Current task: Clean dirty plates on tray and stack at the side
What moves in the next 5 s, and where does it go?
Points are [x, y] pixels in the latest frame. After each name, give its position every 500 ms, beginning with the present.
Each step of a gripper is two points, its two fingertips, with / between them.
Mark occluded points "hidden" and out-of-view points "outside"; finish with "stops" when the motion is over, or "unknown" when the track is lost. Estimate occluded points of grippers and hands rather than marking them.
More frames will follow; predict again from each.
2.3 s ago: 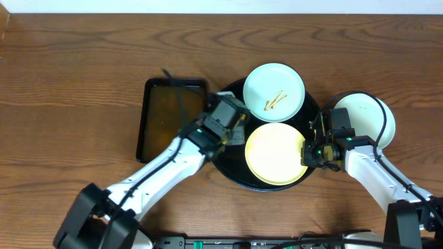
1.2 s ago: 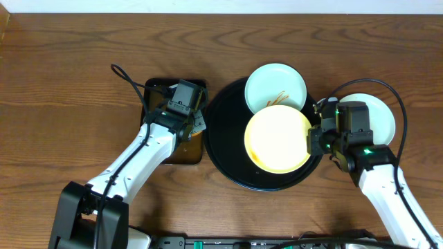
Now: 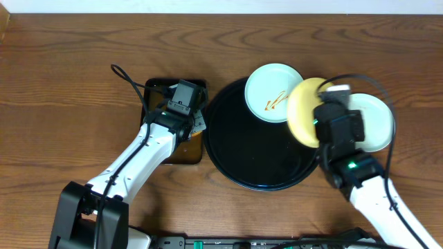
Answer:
yellow plate: [316, 112] [375, 113] [363, 122] stops
pale mint plate: [276, 93] [276, 93] [276, 93] [272, 105] [269, 117] [261, 128] [253, 138] [251, 141] stops
green and orange sponge: [193, 124] [193, 124] [193, 124] [193, 124] [193, 124] [226, 137] [259, 150] [256, 147] [244, 141] [244, 139] [238, 136]
robot's left gripper: [187, 120]/[188, 120] [187, 120]/[188, 120] [187, 120]/[188, 120] [187, 120]/[188, 120] [187, 120]/[189, 120] [240, 124]/[241, 124] [265, 151]/[266, 151] [248, 130]/[249, 130] [242, 141]/[243, 141] [259, 151]/[260, 151] [230, 133]/[232, 133]
robot's right gripper: [347, 107]/[347, 107] [408, 121]/[409, 121] [332, 92]/[353, 95] [292, 108]/[305, 108] [297, 119]/[297, 119] [280, 137]/[280, 137] stops

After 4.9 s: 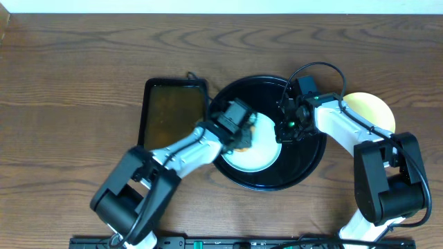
green and orange sponge: [244, 138] [215, 131] [183, 124] [170, 123] [175, 125] [184, 126] [190, 126] stops
black rectangular water pan: [172, 121] [172, 121] [170, 121] [162, 121] [162, 121] [167, 121] [172, 122] stops
robot's left gripper: [239, 137]/[240, 137] [211, 128]/[212, 128] [178, 117]/[179, 117] [168, 123]/[169, 123] [172, 121]/[173, 121] [189, 126]/[191, 126] [172, 124]/[196, 125] [169, 128]/[195, 128] stops
robot's right gripper: [279, 139]/[279, 139] [277, 138]/[280, 138] [274, 136]/[280, 136] [274, 137]/[280, 136] [275, 137]/[280, 137] [275, 137]/[280, 137] [271, 136]/[280, 136] [276, 134]/[277, 134] [287, 121]/[287, 121] [279, 130]/[285, 129] [270, 135]/[270, 135]

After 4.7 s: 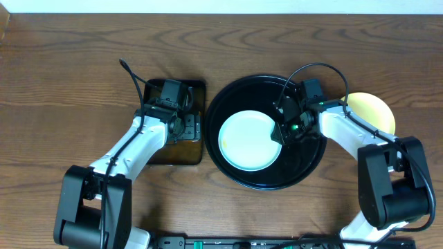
pale mint plate: [250, 140] [248, 137] [266, 114] [284, 100] [285, 99] [305, 98] [345, 98] [362, 112] [363, 120] stops
robot's left gripper: [169, 129]/[194, 130] [169, 129]/[194, 130] [169, 129]/[194, 130] [169, 129]/[194, 130] [169, 129]/[194, 130] [169, 129]/[194, 130] [169, 129]/[194, 130] [169, 129]/[194, 130] [167, 123]/[193, 124] [147, 130]/[176, 127] [136, 146]/[167, 144]
robot's right gripper: [273, 137]/[278, 136] [267, 133]/[267, 133] [308, 94]/[308, 94] [308, 89]/[308, 89] [305, 86]/[305, 86] [311, 84]/[311, 84] [384, 95]/[384, 95] [393, 114]/[403, 118] [330, 100]/[350, 102] [312, 111]/[345, 111] [322, 132]/[359, 131]

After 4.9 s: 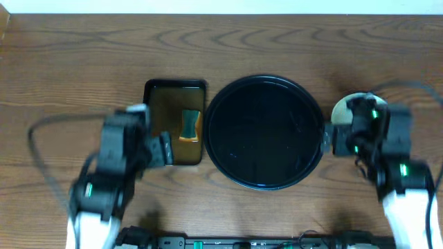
robot's left gripper: [138, 140]/[169, 137] [131, 151]/[163, 149] [131, 151]/[163, 150] [131, 151]/[163, 150] [131, 151]/[163, 150] [131, 151]/[163, 150] [131, 151]/[163, 150] [131, 152]/[163, 150] [121, 147]/[152, 144] [117, 136]/[150, 135] [123, 141]/[154, 141]
robot's right gripper: [320, 128]/[356, 127] [324, 144]/[362, 142] [323, 151]/[360, 150] [334, 130]/[377, 125] [324, 139]/[364, 134] [319, 144]/[357, 140] stops

